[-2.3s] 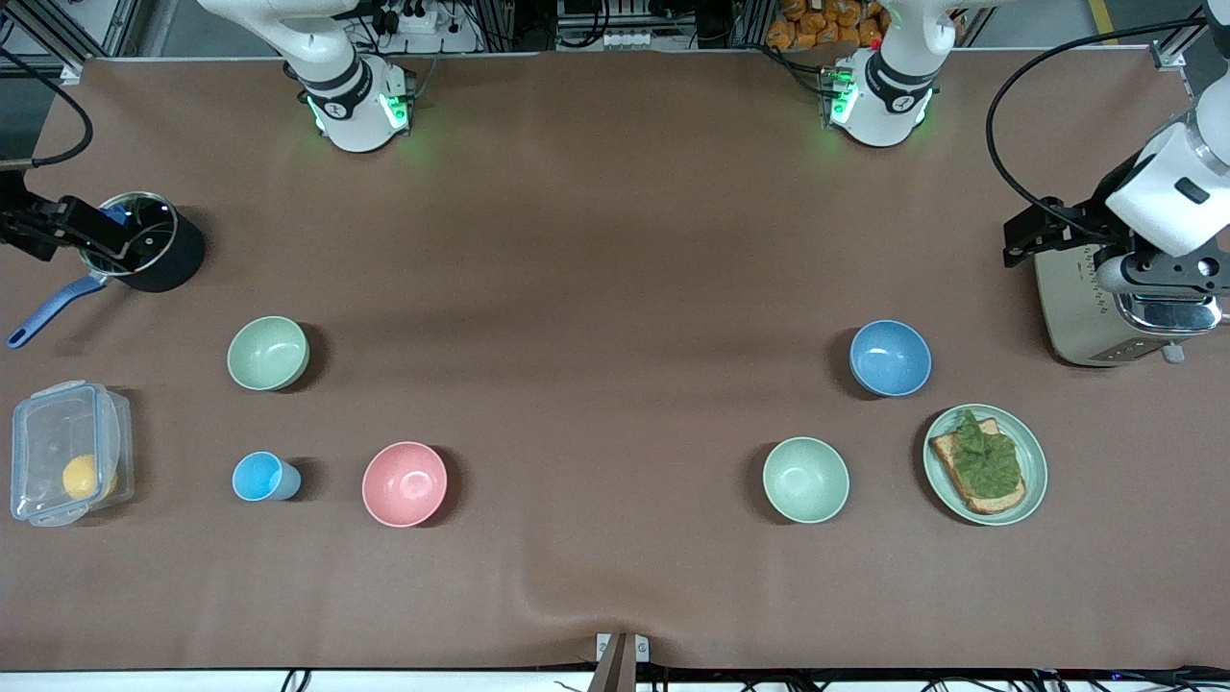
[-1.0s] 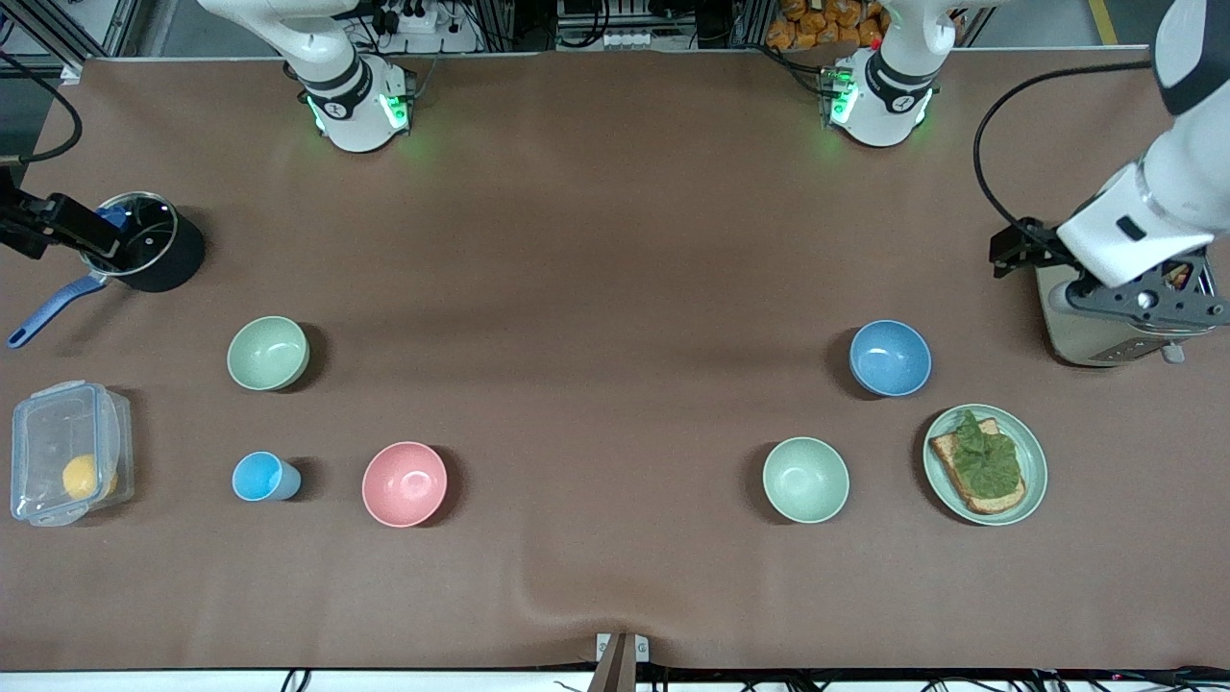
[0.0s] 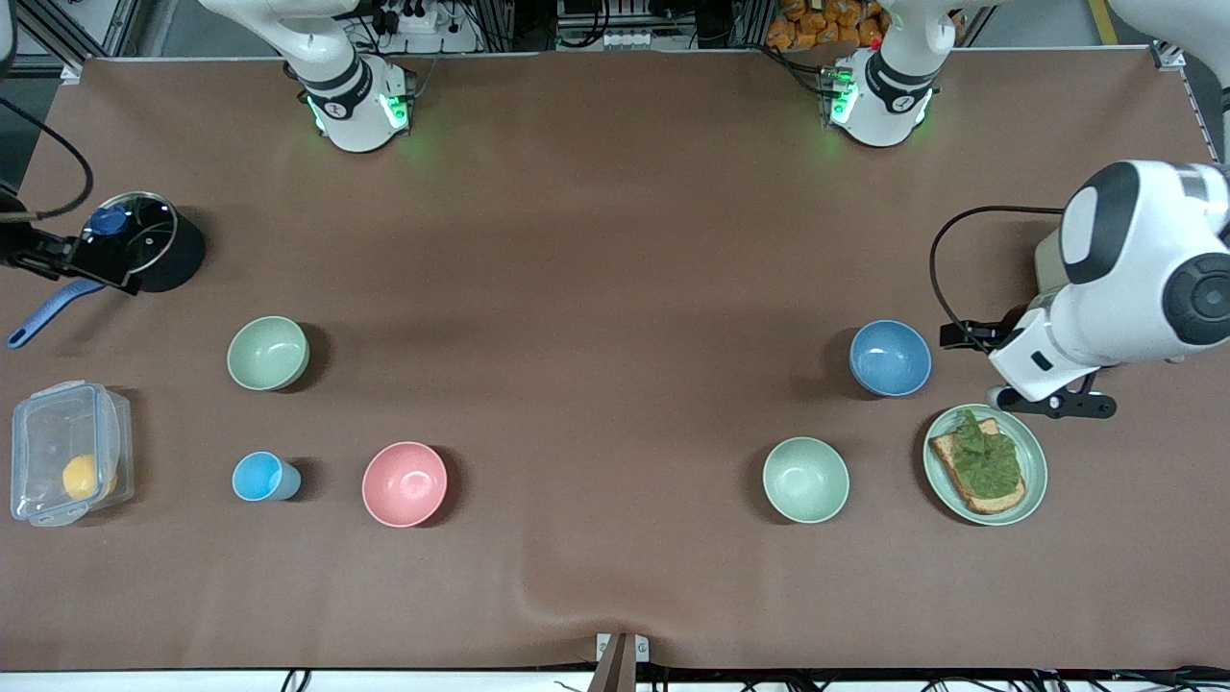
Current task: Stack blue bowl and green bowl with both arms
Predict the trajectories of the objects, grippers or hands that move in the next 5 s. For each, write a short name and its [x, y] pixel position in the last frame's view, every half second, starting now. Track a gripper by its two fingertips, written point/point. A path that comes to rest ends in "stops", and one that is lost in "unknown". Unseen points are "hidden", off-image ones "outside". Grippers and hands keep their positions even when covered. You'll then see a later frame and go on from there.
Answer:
blue bowl: [890, 358] [890, 358] [890, 358] [890, 358] [888, 358] [897, 365] [908, 371] [905, 370] [876, 364] [821, 353] [794, 371]
green bowl: [267, 354] [267, 354] [267, 354] [267, 354] [267, 354] [267, 354] [268, 349] [281, 331] [341, 311] [457, 296] [542, 289]
robot's left gripper: [948, 343]/[1014, 347] [910, 350]/[966, 353] [900, 362]/[952, 362] [884, 362]/[935, 362] [895, 364]/[920, 363] [906, 367]/[915, 367] [948, 372]/[952, 371] [942, 371]/[945, 371] [894, 359]/[897, 359] [835, 343]/[838, 342] [812, 370]/[815, 369]
robot's right gripper: [63, 273]/[135, 287] [101, 295]/[167, 309] [82, 304]/[140, 308] [112, 310]/[161, 307] [160, 324]/[204, 322] [205, 343]/[241, 342] [235, 346]/[245, 347] [249, 330]/[250, 330] [301, 302]/[303, 302] [429, 267]/[431, 268] [508, 263]/[510, 264]

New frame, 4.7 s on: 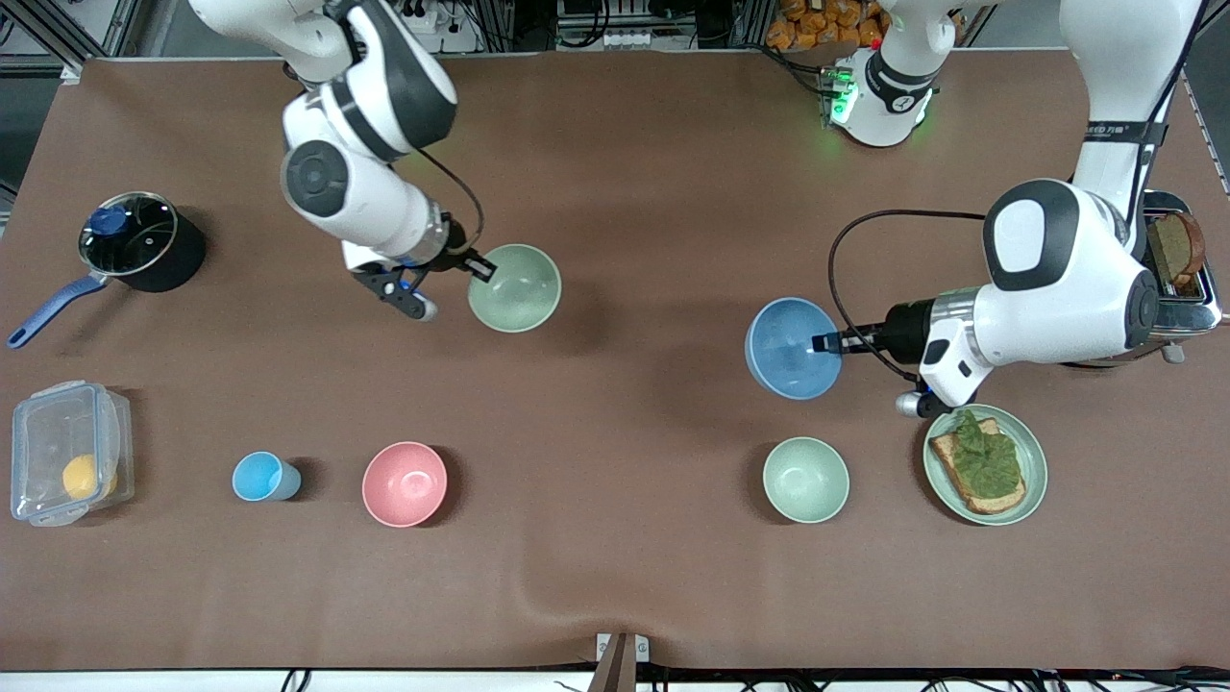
blue bowl: [794, 348] [794, 393] [763, 392] [729, 372] [697, 344] [651, 313] [620, 300] [616, 303] stops
green bowl: [515, 288] [570, 290] [606, 301] stops
robot's left gripper: [814, 344]/[816, 343] [809, 386]/[811, 386] [778, 385]/[780, 384] [746, 364]/[749, 363] [725, 329]/[727, 328] [673, 305]/[676, 305] [641, 292]/[644, 291] [636, 295]/[638, 294] [634, 294]/[637, 293] [620, 296]/[643, 287] [618, 299]/[660, 285]
robot's right gripper: [480, 267]/[482, 268] [541, 268]/[543, 270] [580, 280]/[582, 281] [588, 283]/[589, 284] [563, 263]/[586, 283] [508, 259]/[545, 295] [524, 270]/[547, 314] [532, 296]/[546, 341] [550, 297]/[560, 342] stops

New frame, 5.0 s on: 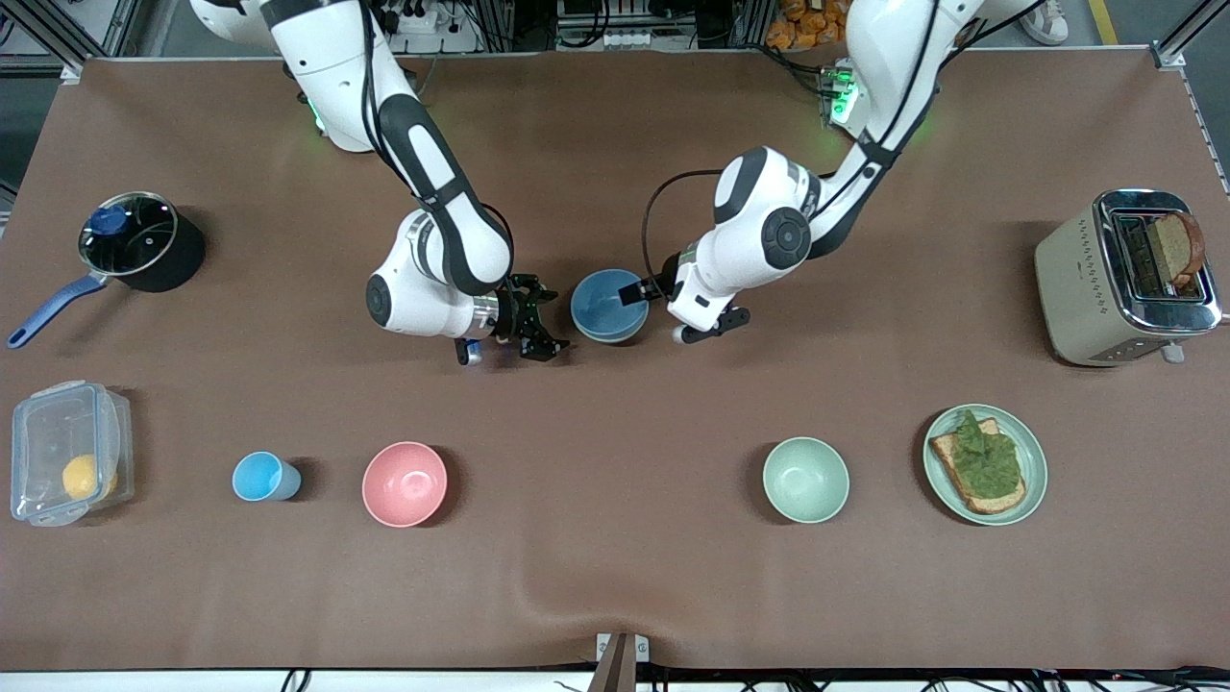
robot's left gripper: [621, 299]/[664, 285] [700, 309]/[751, 295] [816, 345]/[874, 324] [917, 332]/[981, 311] [975, 283]/[1048, 270] [999, 269]/[1077, 268] [1031, 259]/[1111, 258] [1034, 247]/[1115, 249] stops
robot's right gripper: [556, 296]/[567, 341] [508, 284]/[530, 326] [360, 273]/[409, 300] [260, 286]/[316, 305] [191, 312]/[248, 335] [148, 337]/[213, 355] [112, 293]/[183, 309] [129, 272]/[198, 287] stops

